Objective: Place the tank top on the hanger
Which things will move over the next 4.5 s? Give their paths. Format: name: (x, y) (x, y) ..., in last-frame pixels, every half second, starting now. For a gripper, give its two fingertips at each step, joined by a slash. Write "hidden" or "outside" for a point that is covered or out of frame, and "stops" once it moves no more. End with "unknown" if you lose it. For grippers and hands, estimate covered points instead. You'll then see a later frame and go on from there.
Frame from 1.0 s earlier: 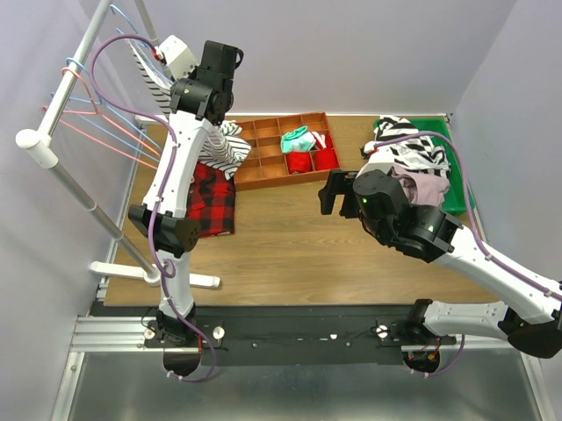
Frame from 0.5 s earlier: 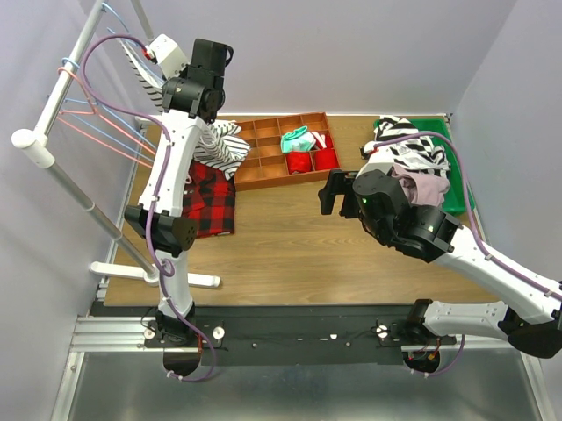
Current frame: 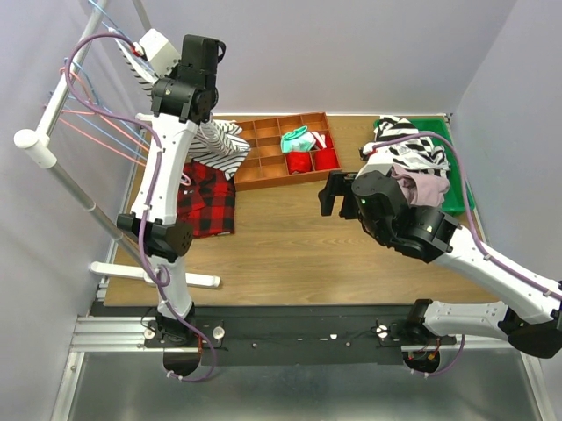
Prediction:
blue wire hanger: (147, 67) (148, 70) (150, 74) (145, 79) stops
robot's left gripper: (181, 91)/(181, 91) (178, 91)/(178, 91) (185, 95)/(185, 95) (184, 105)/(192, 96) (178, 113)/(201, 90) (181, 116)/(205, 93) (182, 123)/(206, 99) (188, 126)/(214, 104) (211, 122)/(243, 103) (272, 169)/(305, 172)
robot's right gripper: (321, 193)/(354, 191) (322, 194)/(355, 193) (323, 198)/(355, 197) (322, 199)/(354, 197) (320, 199)/(352, 197) (319, 199)/(351, 197) (319, 203)/(351, 200) (323, 205)/(355, 202) (327, 203)/(359, 200) (336, 215)/(368, 214)

